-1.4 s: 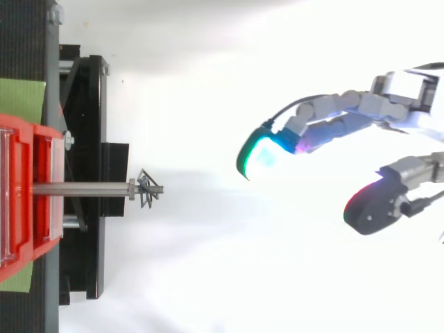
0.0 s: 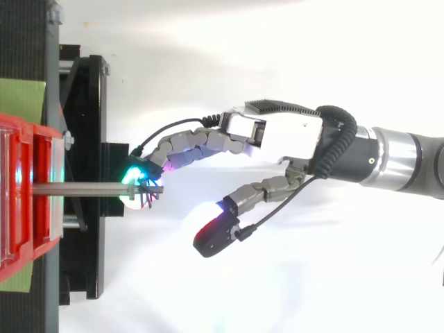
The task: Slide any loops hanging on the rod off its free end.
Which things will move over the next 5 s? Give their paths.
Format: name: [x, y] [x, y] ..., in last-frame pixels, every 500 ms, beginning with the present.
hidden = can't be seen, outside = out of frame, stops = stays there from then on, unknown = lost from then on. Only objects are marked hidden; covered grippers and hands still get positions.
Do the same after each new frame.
black rectangular loop: [148, 185] [148, 185] [148, 185] [148, 185] [148, 185] [148, 186] [151, 187] [153, 185] [155, 186] [156, 177] [156, 174]
robot's hand: [181, 205] [167, 205] [154, 193] [156, 192] [171, 189] [173, 184] [168, 187] [164, 183] [161, 188] [161, 186] [163, 185]

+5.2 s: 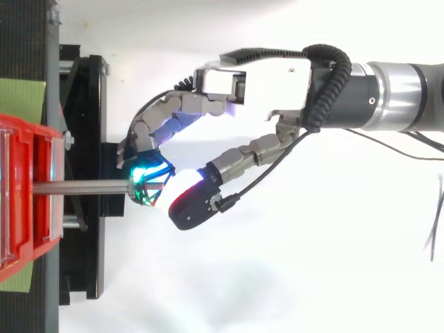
black rectangular loop: [156, 176] [177, 174] [199, 172] [218, 172] [228, 178] [238, 184] [245, 188] [245, 190] [241, 190] [238, 190] [235, 190]
black rectangular loop: [150, 191] [168, 189] [186, 188] [203, 188] [214, 195] [224, 201] [231, 207] [232, 211] [228, 214] [225, 214] [224, 212]
black rectangular loop: [144, 188] [161, 188] [177, 187] [193, 188] [206, 193] [220, 199] [228, 204] [229, 210] [230, 217] stops
robot's hand: [168, 184] [185, 181] [210, 179] [238, 178] [255, 179] [258, 186] [256, 191] [258, 193] [257, 198] [255, 199] [253, 198]

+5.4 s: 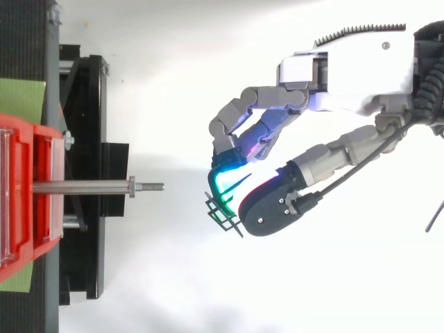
black rectangular loop: [234, 189] [235, 189] [232, 189] [232, 190] [230, 184] [229, 185] [228, 190] [227, 187] [226, 185] [233, 191] [232, 191]
black rectangular loop: [224, 213] [222, 212] [219, 209] [221, 214] [223, 214] [227, 215] [233, 215] [231, 216] [228, 216] [220, 215] [218, 213]
black rectangular loop: [225, 216] [221, 216] [217, 214] [219, 217] [222, 218] [220, 218] [214, 214] stops
robot's hand: [253, 197] [254, 197] [253, 196] [250, 195] [250, 197] [247, 192] [248, 195] [250, 197] [245, 193] stops

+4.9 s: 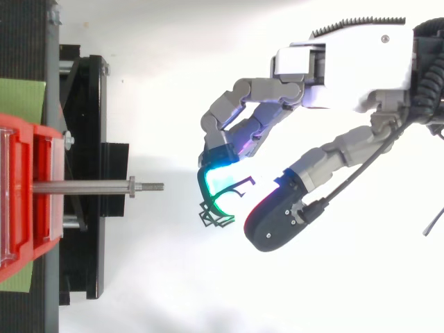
black rectangular loop: [218, 214] [219, 212] [218, 213] [216, 214] [217, 215] [216, 214] [212, 212] [214, 215] [214, 217] [230, 229] [222, 217]

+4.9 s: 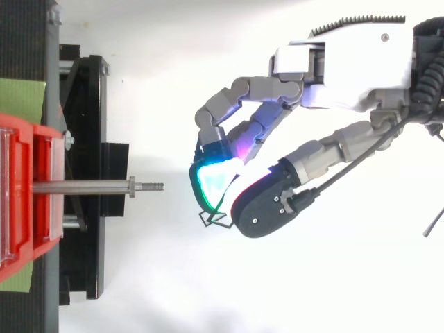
black rectangular loop: [228, 194] [229, 193] [230, 192] [231, 191] [236, 189] [241, 190] [240, 192] [239, 191] [250, 209] [250, 213] [247, 213]
black rectangular loop: [222, 217] [223, 217] [226, 218] [230, 219] [234, 216] [238, 210] [237, 207] [237, 207] [248, 222] [246, 230] [240, 234]
robot's hand: [250, 198] [250, 198] [254, 199] [255, 199] [259, 200] [263, 194] [268, 183] [256, 182] [267, 200] [261, 219] [261, 222]

